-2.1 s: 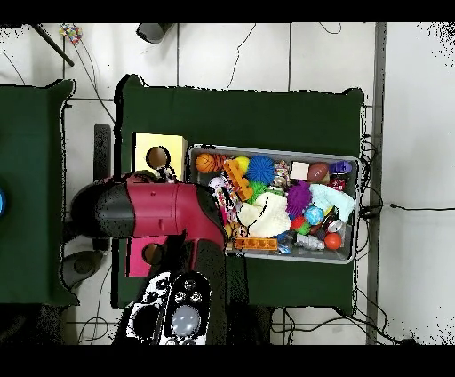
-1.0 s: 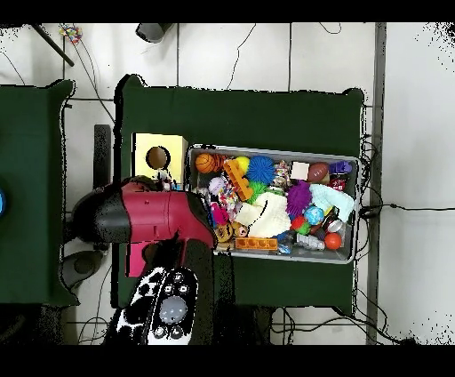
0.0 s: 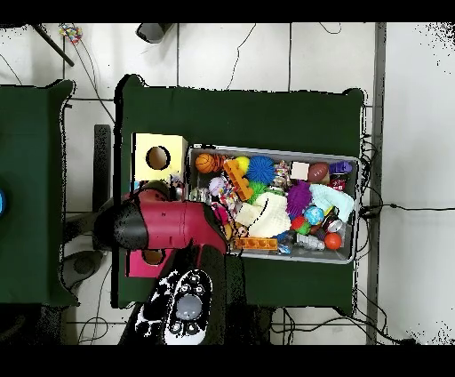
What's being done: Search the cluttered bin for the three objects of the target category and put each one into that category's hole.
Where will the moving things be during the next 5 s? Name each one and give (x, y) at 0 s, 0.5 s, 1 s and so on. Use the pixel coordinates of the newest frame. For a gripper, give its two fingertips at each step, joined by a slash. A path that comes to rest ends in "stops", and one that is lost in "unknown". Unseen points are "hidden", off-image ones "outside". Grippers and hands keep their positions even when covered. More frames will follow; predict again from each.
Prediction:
blue and white wrapped snack: (171, 187) (158, 191) (163, 193) (188, 204) (174, 228) (171, 228) (178, 227) (182, 222) (180, 217) (171, 215) (157, 218)
robot gripper: (165, 188)/(176, 188) (152, 191)/(164, 193) (158, 194)/(169, 195) (182, 205)/(193, 206) (168, 229)/(180, 230) (165, 229)/(176, 230) (173, 228)/(184, 229) (177, 222)/(188, 224) (174, 217)/(186, 219) (165, 216)/(176, 217) (151, 218)/(163, 220)

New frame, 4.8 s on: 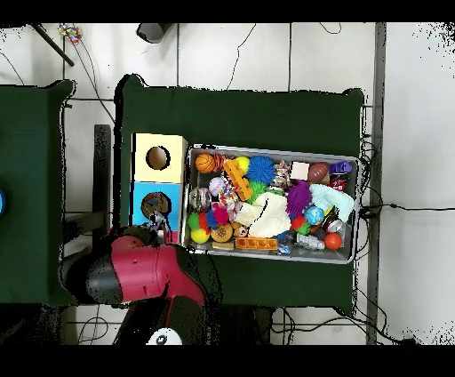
blue and white wrapped snack: (159, 217) (155, 218) (162, 211) (151, 204) (145, 199) (149, 200) (154, 202) hidden hidden (157, 204) (157, 204)
robot gripper: (153, 218)/(164, 219) (149, 219)/(161, 221) (156, 211)/(168, 213) (145, 203)/(156, 206) (139, 199)/(150, 202) (143, 200)/(155, 202) (147, 201)/(161, 203) (150, 201)/(167, 203) (151, 205)/(168, 206) (151, 211)/(168, 213) (196, 199)/(213, 197)

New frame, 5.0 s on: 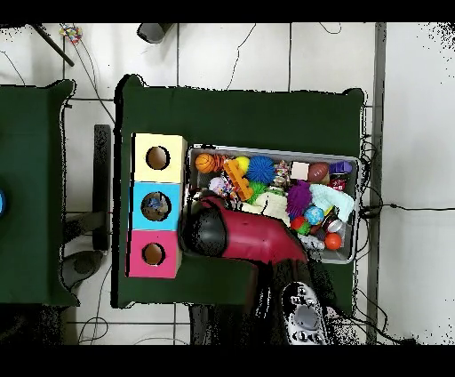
robot gripper: (196, 199)/(213, 197) (261, 204)/(279, 202) (299, 223)/(316, 221) (296, 246)/(313, 245) (301, 266)/(318, 267) (307, 275)/(324, 277) (300, 270)/(317, 271) (285, 263)/(302, 263) (275, 261)/(292, 261) (277, 263)/(294, 263) (291, 265)/(308, 265)

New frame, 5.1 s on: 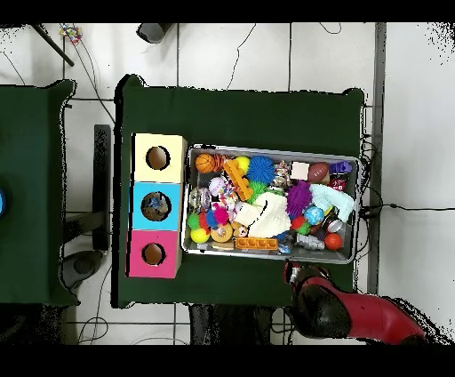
robot gripper: (294, 265)/(311, 265) (297, 262)/(314, 262) (296, 249)/(313, 248) (300, 235)/(317, 234) (301, 221)/(318, 220) (285, 213)/(302, 211) (273, 212)/(290, 211) (288, 223)/(305, 222) (324, 253)/(341, 253) (320, 264)/(337, 265) (300, 273)/(317, 274)

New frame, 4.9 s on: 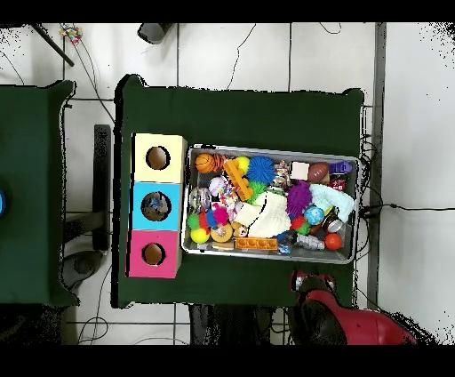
robot gripper: (301, 272)/(318, 273) (293, 275)/(310, 275) (286, 276)/(304, 277) (283, 275)/(300, 276) (284, 272)/(301, 273) (290, 265)/(307, 266) (289, 257)/(306, 257) (278, 247)/(295, 247) (267, 237)/(284, 236) (275, 232)/(292, 231) (282, 232)/(299, 231)

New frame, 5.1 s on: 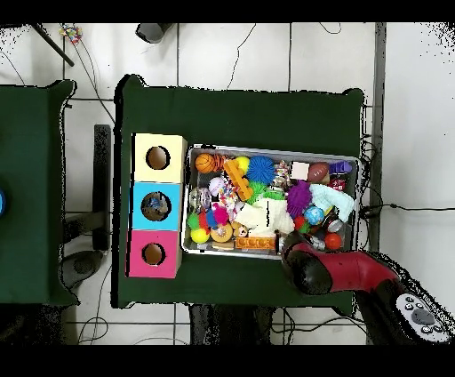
blue and white wrapped snack: hidden (285, 247) (285, 247) (284, 247) (274, 248) (269, 248) (269, 248) (259, 248) (248, 247) stops
robot gripper: (284, 233)/(301, 232) (292, 240)/(309, 240) (298, 249)/(315, 250) (294, 250)/(311, 251) (280, 249)/(297, 250) (275, 249)/(292, 250) (276, 249)/(293, 250) (267, 248)/(284, 248) (255, 246)/(273, 247) stops

